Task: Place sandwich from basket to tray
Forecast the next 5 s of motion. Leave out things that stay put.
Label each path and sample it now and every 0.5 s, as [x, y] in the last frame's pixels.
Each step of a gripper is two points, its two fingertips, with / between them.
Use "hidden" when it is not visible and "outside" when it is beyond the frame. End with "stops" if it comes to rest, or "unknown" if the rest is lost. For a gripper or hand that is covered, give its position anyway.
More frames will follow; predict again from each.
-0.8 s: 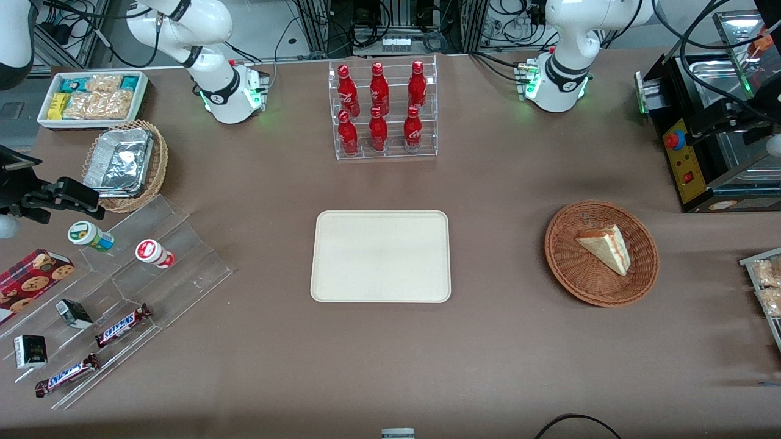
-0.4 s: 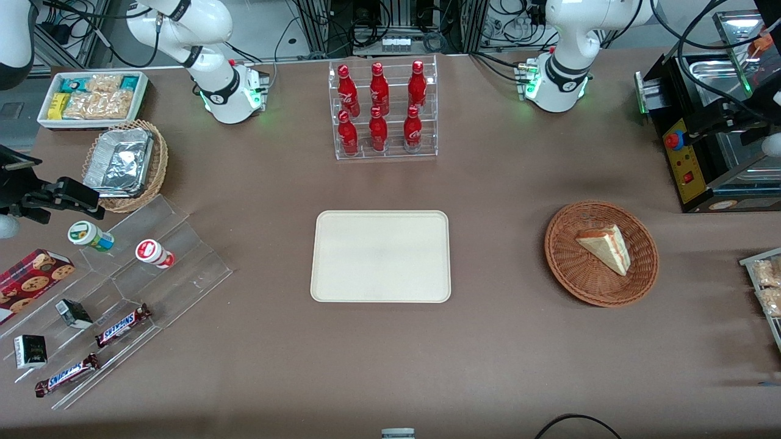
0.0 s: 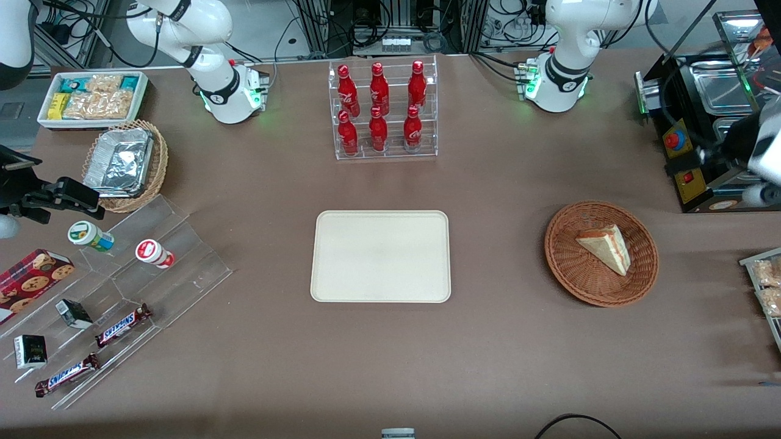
triangular sandwich: [607, 248] [607, 248] [607, 248] [607, 248] [607, 248] [606, 247] [605, 241] [567, 221] [485, 217] [419, 222] [414, 238]
gripper: [670, 167]/[717, 156] [649, 222]/[677, 192] [620, 235]/[639, 207] [614, 238]/[631, 211] [607, 247]/[623, 221] [605, 248]/[614, 230] [606, 235]/[609, 229] [576, 209]/[582, 204] [477, 198]/[483, 196] [420, 201]/[426, 200] [414, 223]/[419, 223]

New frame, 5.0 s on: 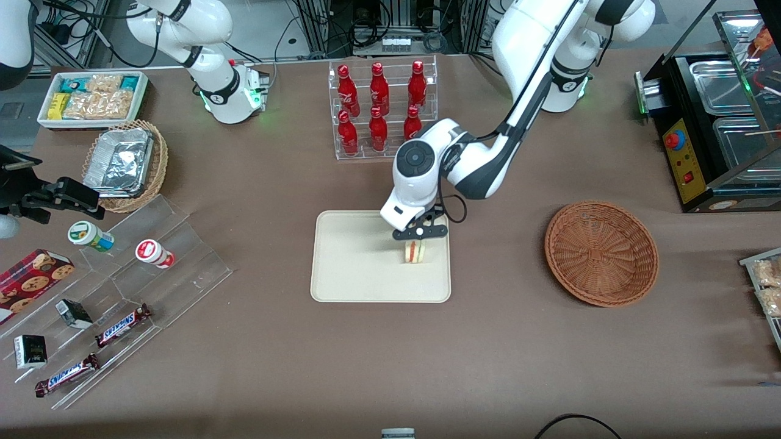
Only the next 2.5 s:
gripper: [414, 224]/[419, 223] [413, 231]/[425, 229] [406, 231]/[438, 225] [435, 215]/[472, 202] [519, 175]/[561, 156] [606, 152]/[653, 136]

